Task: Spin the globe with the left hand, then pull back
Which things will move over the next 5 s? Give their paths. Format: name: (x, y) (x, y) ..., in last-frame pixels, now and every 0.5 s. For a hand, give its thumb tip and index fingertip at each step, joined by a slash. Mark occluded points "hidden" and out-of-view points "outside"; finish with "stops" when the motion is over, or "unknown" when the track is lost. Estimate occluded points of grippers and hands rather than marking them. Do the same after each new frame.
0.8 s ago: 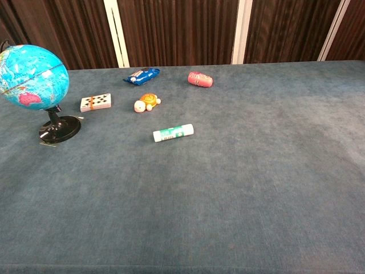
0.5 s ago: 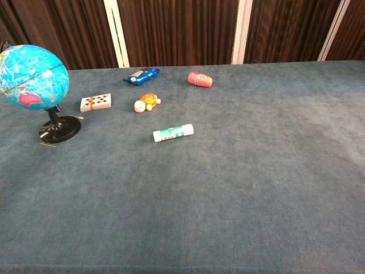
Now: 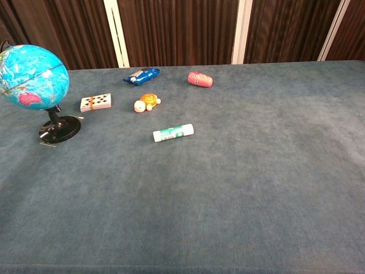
left robot hand: outside outside (25, 59)/(9, 28) (17, 64)/(1, 33) (5, 73)/(0, 42) outside outside (11, 53)/(2, 16) (25, 59)/(8, 17) (17, 60)/(0, 19) (5, 65)/(0, 27)

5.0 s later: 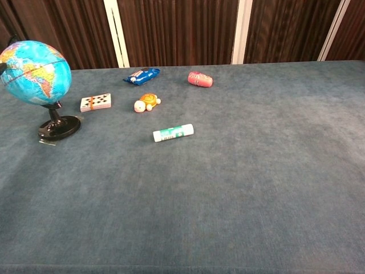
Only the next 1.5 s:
left robot hand: (5, 65)/(0, 27) (0, 74)/(0, 37) outside outside

